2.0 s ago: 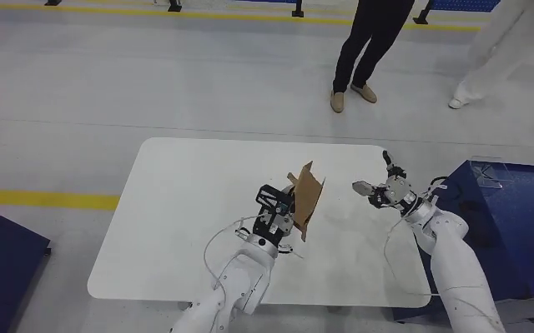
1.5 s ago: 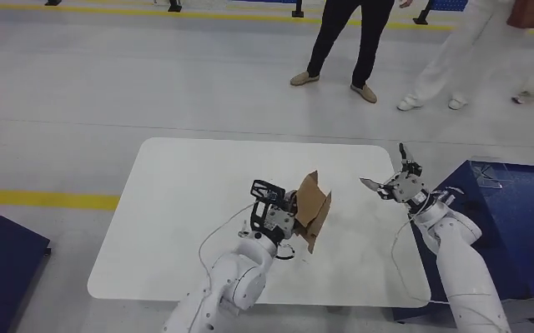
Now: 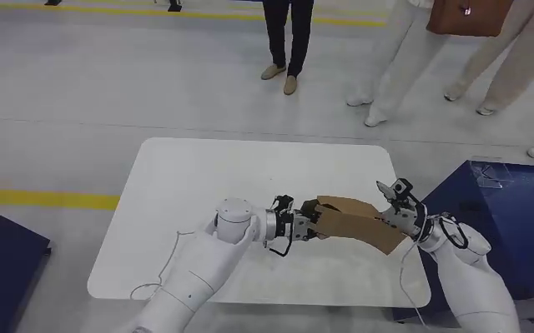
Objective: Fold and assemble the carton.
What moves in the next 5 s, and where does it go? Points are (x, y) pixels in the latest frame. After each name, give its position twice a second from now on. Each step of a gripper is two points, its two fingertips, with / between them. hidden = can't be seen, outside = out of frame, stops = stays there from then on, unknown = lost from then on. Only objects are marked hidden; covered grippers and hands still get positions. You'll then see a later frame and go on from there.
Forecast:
brown cardboard carton: (355, 221) (353, 215) (356, 203) (364, 197) (366, 200) (360, 205) (356, 211) (355, 217) (360, 210) (365, 204) (362, 200)
robot's left gripper: (333, 226)/(333, 226) (333, 228)/(333, 228) (277, 198)/(285, 171) (284, 202)/(315, 201) (292, 193)/(325, 190) (287, 196)/(324, 191) (295, 199)/(331, 194) (297, 203)/(334, 199) (287, 204)/(322, 196) (284, 207)/(318, 197) (283, 203)/(312, 193)
robot's right gripper: (381, 180)/(351, 215) (355, 199)/(354, 201) (362, 187)/(362, 187) (384, 181)/(383, 181) (381, 188)/(381, 188) (373, 193)/(372, 194) (362, 201)/(362, 201) (360, 203)/(359, 203) (371, 194)/(370, 194) (382, 188)/(381, 188) (377, 182)/(377, 182)

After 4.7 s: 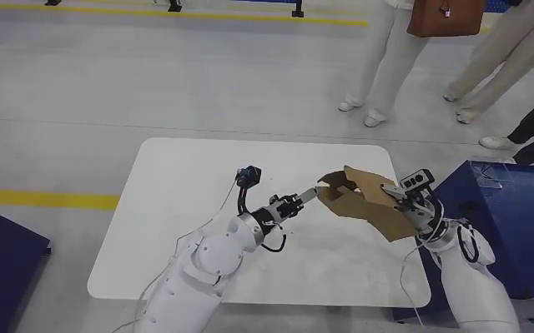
brown cardboard carton: (366, 201) (360, 200) (357, 207) (356, 212) (357, 203) (356, 204) (356, 211) (351, 216) (347, 220) (346, 218) (334, 222)
robot's left gripper: (284, 202)/(316, 191) (290, 209)/(322, 202) (296, 214)/(331, 203) (302, 216)/(339, 207) (276, 205)/(303, 191) (289, 213)/(322, 203) (292, 217)/(328, 207) (287, 209)/(319, 199) (287, 213)/(323, 202) (287, 206)/(320, 196) (234, 204)/(271, 197)
robot's right gripper: (380, 185)/(380, 185) (373, 185)/(372, 186) (367, 194)/(366, 194) (363, 193)/(363, 193) (369, 177)/(368, 178) (362, 185)/(362, 186) (361, 192)/(360, 192) (353, 197)/(353, 197) (353, 200)/(353, 201) (348, 195)/(347, 196) (329, 203)/(329, 203)

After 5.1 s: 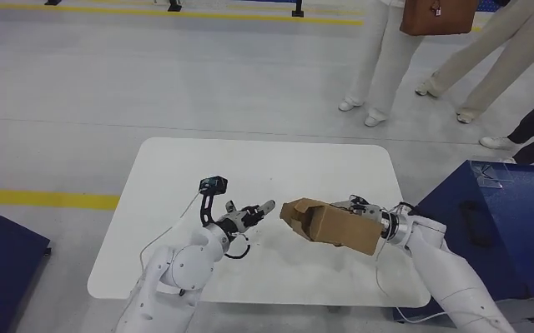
brown cardboard carton: (331, 224) (342, 232) (342, 235) (341, 237) (340, 237) (341, 225) (342, 207) (341, 213) (345, 222) (340, 228) (321, 229)
robot's left gripper: (237, 207)/(275, 202) (266, 216)/(304, 220) (275, 223)/(313, 230) (279, 224)/(319, 229) (280, 225)/(319, 230) (253, 225)/(278, 230) stops
robot's right gripper: (329, 204)/(329, 204) (334, 210)/(334, 210) (333, 213)/(333, 213) (333, 215)/(333, 216) (331, 217)/(331, 217) (337, 191)/(337, 192) (337, 196)/(337, 196) (334, 202)/(334, 202) (355, 225)/(354, 225) (349, 241)/(348, 241) (341, 239)/(332, 236)

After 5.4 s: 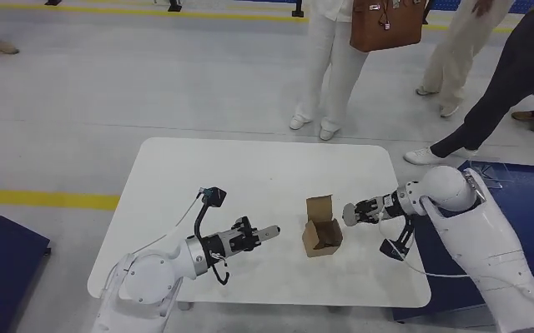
robot's left gripper: (253, 226)/(279, 230) (253, 226)/(279, 230) (251, 227)/(277, 224) (260, 236)/(302, 231) (270, 234)/(311, 231) (273, 234)/(315, 232) (273, 235)/(315, 233) (274, 236)/(315, 233) (278, 233)/(319, 228) (243, 209)/(283, 199) (260, 205)/(299, 198)
robot's right gripper: (351, 222)/(341, 218) (364, 170)/(364, 170) (373, 164)/(354, 174) (408, 140)/(374, 179) (361, 170)/(369, 199) (346, 199)/(371, 215) (334, 224)/(371, 226) (326, 229)/(362, 228) (326, 220)/(361, 220) (343, 252)/(374, 236) (331, 264)/(363, 244)

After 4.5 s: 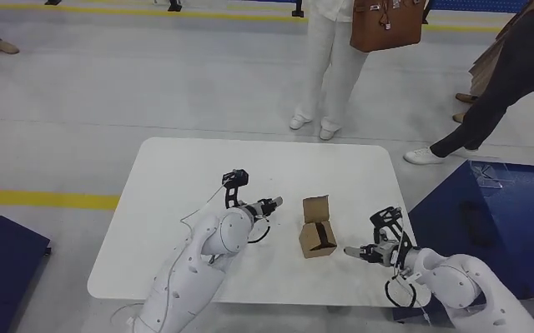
robot's left gripper: (243, 209)/(283, 199) (260, 205)/(299, 198) (271, 208)/(309, 202) (273, 212)/(312, 207) (277, 216)/(317, 214) (281, 222)/(322, 223) (278, 226)/(319, 227) stops
robot's right gripper: (343, 252)/(374, 236) (331, 264)/(363, 244) (340, 244)/(375, 232) (340, 262)/(372, 241) (329, 260)/(362, 241) (332, 248)/(367, 233) (332, 243)/(367, 231) (337, 242)/(367, 228) (327, 239)/(361, 225) stops

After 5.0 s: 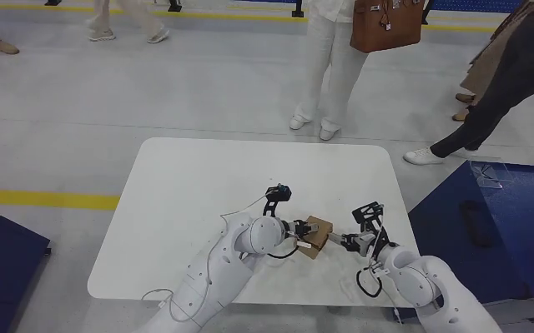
brown cardboard carton: (313, 236) (312, 236) (311, 235) (309, 234) (307, 233) (305, 233) (302, 232) (299, 232) stops
robot's left gripper: (279, 227)/(320, 227) (279, 229)/(320, 229) (280, 229)/(321, 228) (279, 228)/(320, 228) (275, 224)/(315, 222) (272, 224)/(312, 222) (272, 226)/(313, 223) (275, 228)/(315, 225) (274, 225)/(313, 221) (268, 218)/(308, 217) (269, 218)/(309, 217)
robot's right gripper: (326, 237)/(361, 222) (325, 237)/(360, 222) (325, 236)/(361, 221) (322, 234)/(359, 220) (326, 233)/(362, 219) (319, 230)/(356, 216) (317, 230)/(354, 216) (313, 231)/(349, 217) (313, 225)/(350, 212) (306, 231)/(343, 216) (309, 221)/(345, 212)

